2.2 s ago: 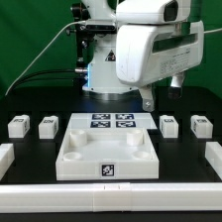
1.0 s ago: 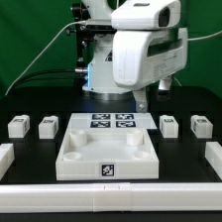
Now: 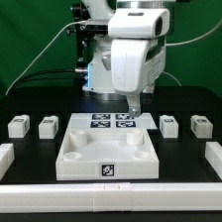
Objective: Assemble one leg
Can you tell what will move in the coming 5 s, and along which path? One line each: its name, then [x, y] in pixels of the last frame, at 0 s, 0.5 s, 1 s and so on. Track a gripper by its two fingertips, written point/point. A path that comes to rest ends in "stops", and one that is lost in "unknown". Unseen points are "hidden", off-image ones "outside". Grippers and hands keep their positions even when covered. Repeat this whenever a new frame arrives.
white square tabletop: [108, 152] [108, 152] [108, 152] [108, 152] [108, 152] [108, 152] [109, 153] [112, 153] [118, 156] [127, 160] [139, 165]
gripper: [137, 114]/[147, 104] [129, 115]/[133, 104] [129, 117]/[128, 107] [118, 125]/[112, 114] [112, 139]/[108, 126] [113, 142]/[108, 128] [111, 138]/[110, 135] [110, 137]/[110, 136] [114, 138]/[113, 137] [132, 146]/[131, 144] [132, 146]/[131, 144]

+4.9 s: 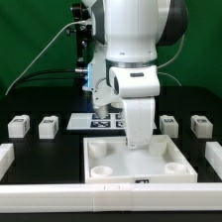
white square tabletop: [134, 164] [157, 167] [169, 167] stops
gripper: [131, 146]/[130, 144] [150, 149]/[150, 147] [164, 149]/[163, 148] [158, 152]/[155, 145] [160, 157]/[154, 142] [161, 145]/[157, 131] [168, 129]/[166, 118] [164, 131]/[164, 119] [160, 128]/[185, 120] [175, 124]/[206, 119] [186, 126]/[217, 121]

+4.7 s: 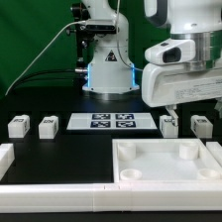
white tagged table leg: [202, 126] [202, 126] [202, 126] [202, 126] [202, 126] [202, 126] [202, 126] [202, 126] [200, 127] [199, 127] [200, 112]
gripper: [181, 125]/[213, 120] [186, 126]/[217, 120] [189, 124]/[220, 122] [190, 124]/[220, 121] [193, 124]/outside [191, 127]/[220, 126] [189, 129]/[218, 128] [186, 130]/[215, 129] [189, 130]/[212, 129] [194, 130]/[207, 129] [195, 115]/[209, 114]

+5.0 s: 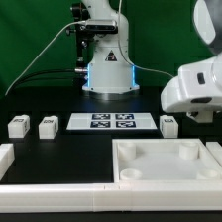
white tagged table leg: [200, 112] [203, 108] [205, 111] [202, 110] [196, 107] [191, 109] [190, 113] [193, 114] [198, 115] [201, 121] [203, 128]
gripper: [195, 115]/[209, 114] [198, 110]/[212, 109] [200, 112]/[214, 110] [195, 107]/[210, 105] [187, 106]/[202, 104] [186, 105]/[201, 102] [177, 109]/[193, 107] [185, 108]/[203, 105] [188, 108]/[205, 106] [195, 117]/[213, 114] [195, 119]/[213, 116]

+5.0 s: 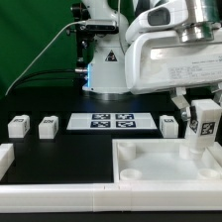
white tagged table leg: [203, 128] [206, 133] [214, 144] [217, 151] [216, 153] [214, 153] stops
gripper: [195, 119]/[213, 116] [197, 124]/[216, 121] [202, 134]/[220, 131] [209, 141]/outside [206, 142]/outside [201, 145]/outside [194, 141]/outside [193, 126]/outside [199, 125]/outside [197, 120]/outside [202, 126]/outside

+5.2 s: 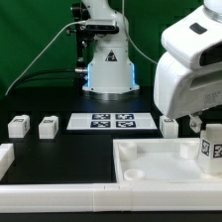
white square tabletop: [170, 167] [170, 167] [170, 167] [171, 166] [172, 164] [172, 163] [172, 161] [171, 164] stops
white tagged table leg: [214, 153] [214, 153] [214, 153] [214, 152] [213, 150] [214, 149] [216, 148] [213, 151] [215, 152] [215, 151] [214, 151]
gripper: [202, 127]/outside [199, 135]/outside [195, 148]/outside [199, 146]/outside [204, 142]/[220, 137] [206, 139]/outside [212, 136]/outside [207, 134]/outside [202, 143]/outside [197, 151]/outside [199, 151]/outside

